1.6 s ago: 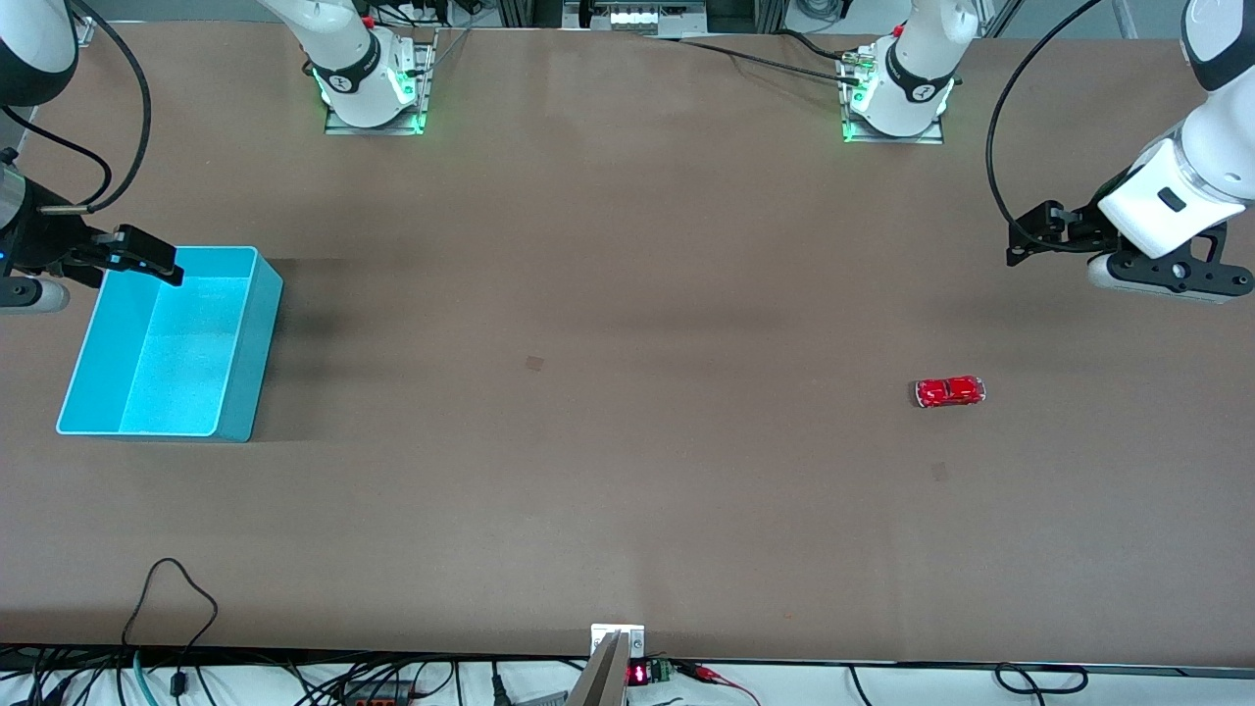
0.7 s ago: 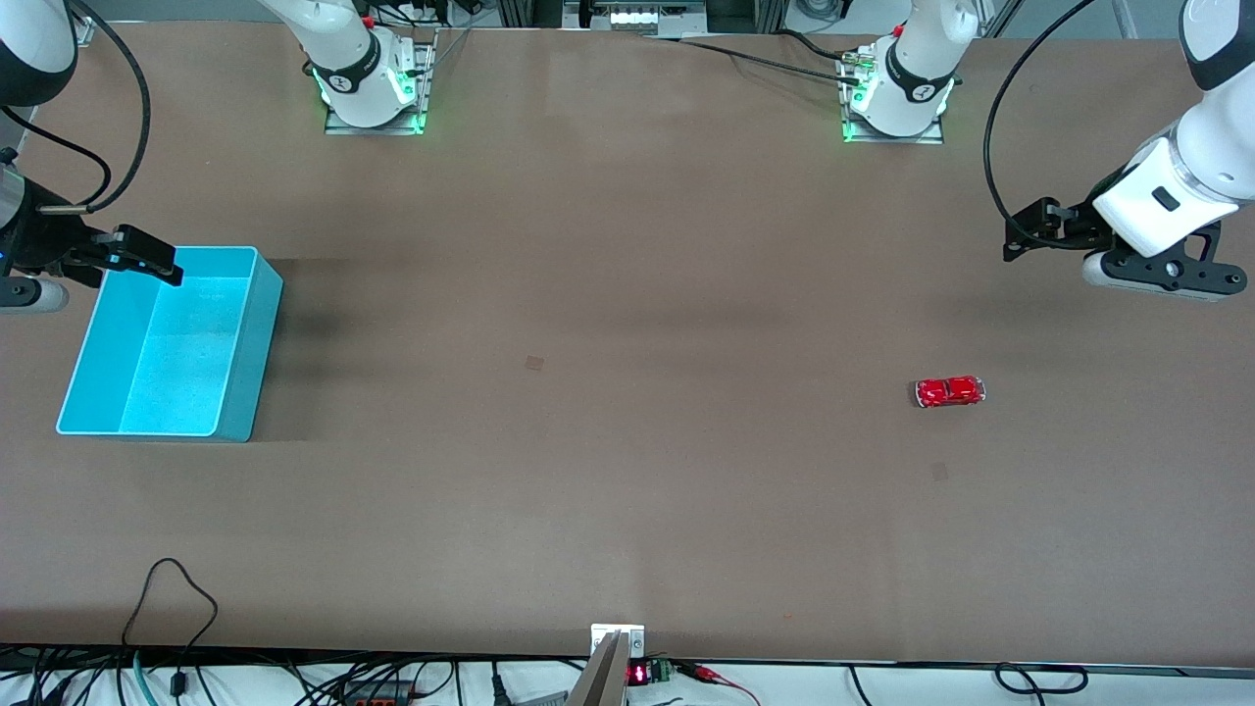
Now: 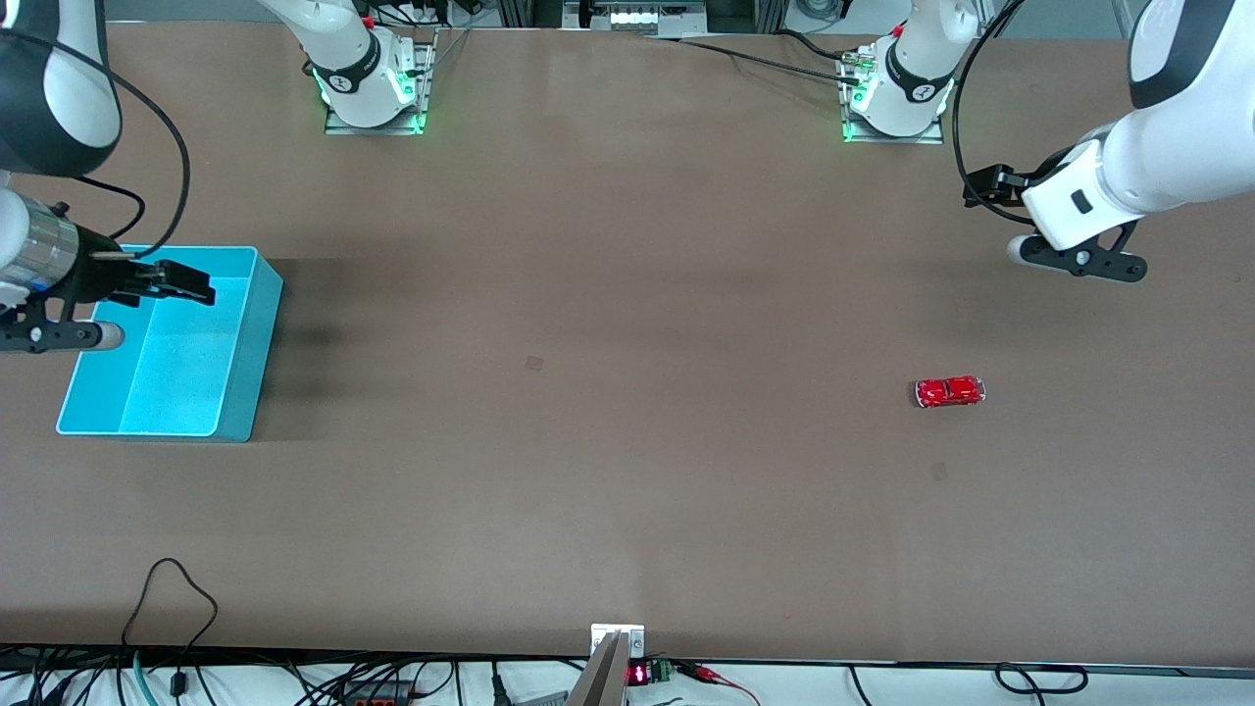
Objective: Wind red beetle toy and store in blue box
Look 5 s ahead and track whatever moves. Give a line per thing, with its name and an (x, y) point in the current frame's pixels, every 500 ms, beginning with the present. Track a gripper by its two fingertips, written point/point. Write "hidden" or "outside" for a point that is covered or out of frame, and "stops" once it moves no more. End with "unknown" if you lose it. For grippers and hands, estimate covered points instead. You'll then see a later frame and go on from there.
red beetle toy car: (949, 392) (949, 392) (949, 392) (949, 392) (949, 392) (948, 391) (947, 391) (970, 390) (1015, 388) (1008, 388) (864, 388)
robot's left gripper: (972, 199)/(1041, 214) (994, 220)/(1055, 265) (1017, 261)/(1047, 323) (992, 337)/(1006, 393) (965, 361)/(977, 412) (951, 368)/(959, 406) (948, 377)/(950, 399) (965, 377)/(969, 400) (1029, 375)/(1033, 397) (1019, 373)/(1025, 407) (1020, 375)/(1027, 423)
robot's right gripper: (141, 300)/(209, 298) (155, 289)/(221, 287) (155, 288)/(220, 286) (161, 291)/(226, 289) stops

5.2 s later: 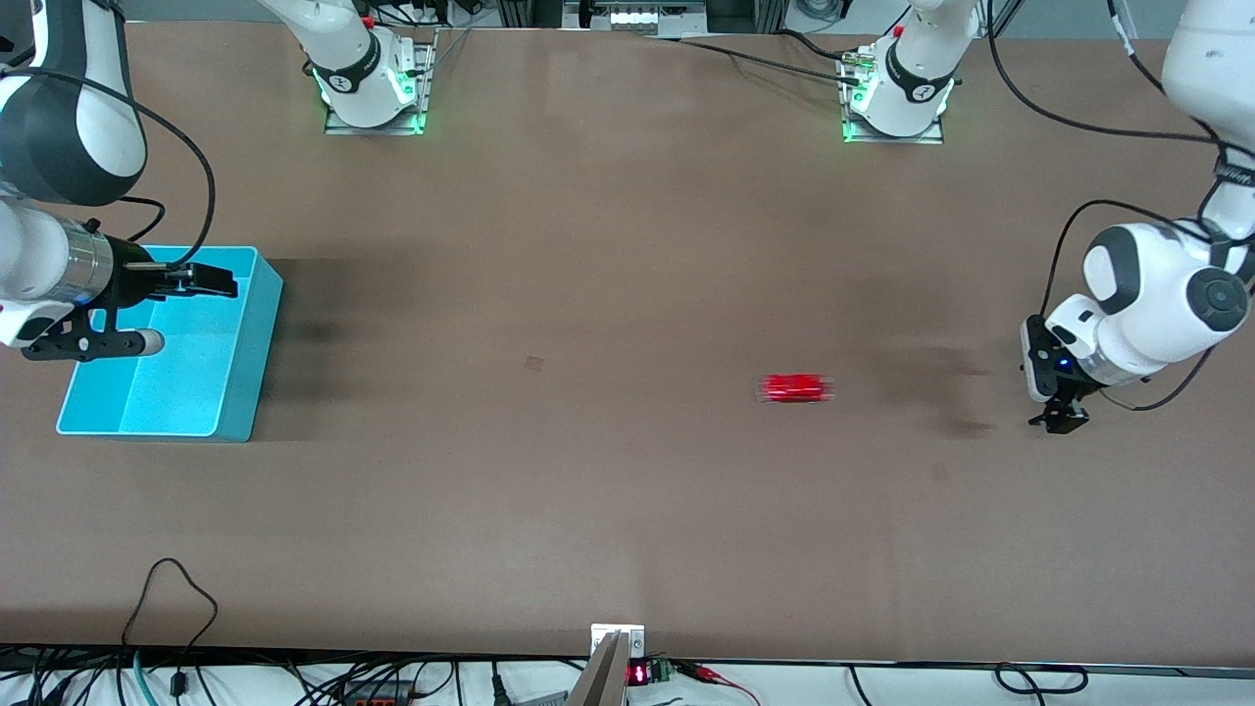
red beetle toy car: (796, 388) (546, 388) (354, 386) (298, 386) (298, 386) (298, 386) (298, 386) (303, 380) (307, 374) (251, 353) (192, 330)
robot's left gripper: (1025, 371)/(1033, 421) (1035, 340)/(1053, 397) (1049, 289)/(1087, 347) (1003, 245)/(1064, 291) (983, 249)/(1051, 282) (1002, 261)/(1077, 276) (1006, 235)/(1084, 245) (1011, 254)/(1088, 263) stops
robot's right gripper: (166, 293)/(231, 290) (166, 292)/(230, 289) (192, 306)/(255, 302) (241, 344)/(289, 313) (265, 389)/(287, 339) (286, 397)/(301, 348) (289, 402)/(304, 355) (296, 394)/(304, 372) (297, 381)/(314, 360) (247, 360)/(273, 346) (148, 329)/(177, 326)

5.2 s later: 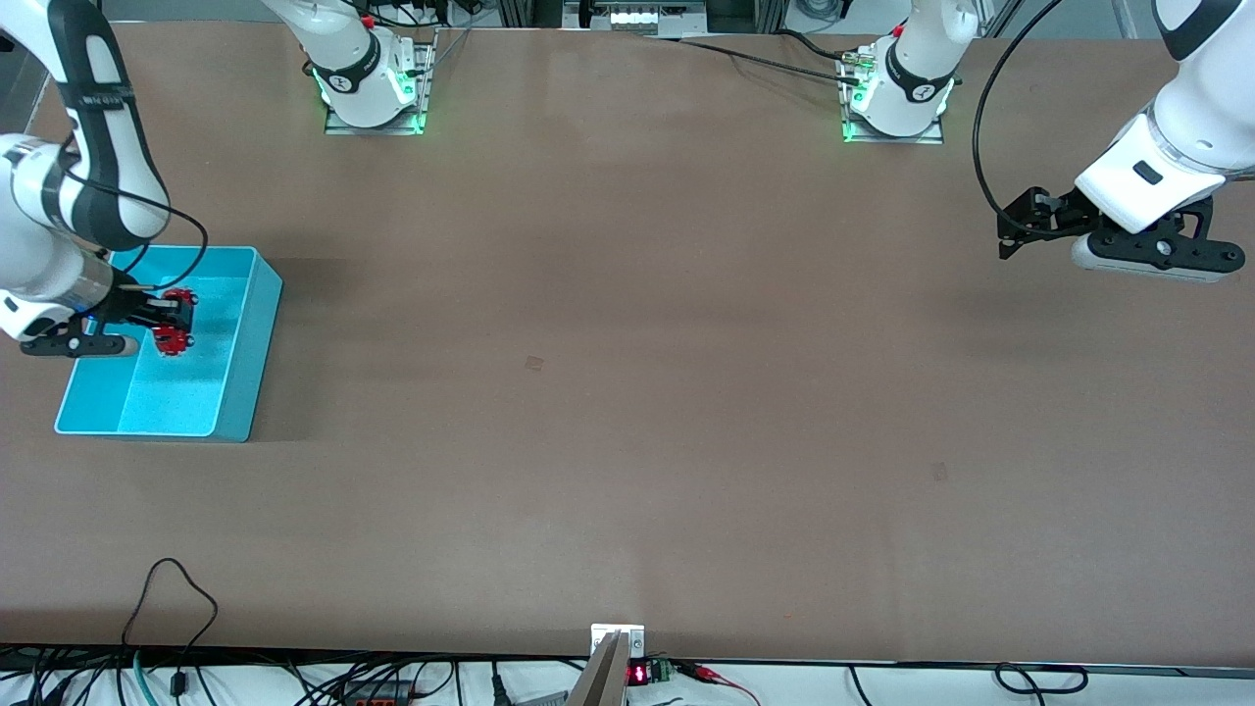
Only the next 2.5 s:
red beetle toy car: (175, 322) (186, 325) (197, 329) stops
robot's right gripper: (160, 325)/(187, 324) (188, 330)/(213, 331) (159, 331)/(209, 333) (87, 306)/(152, 307) (31, 223)/(106, 220) (41, 223)/(121, 217)

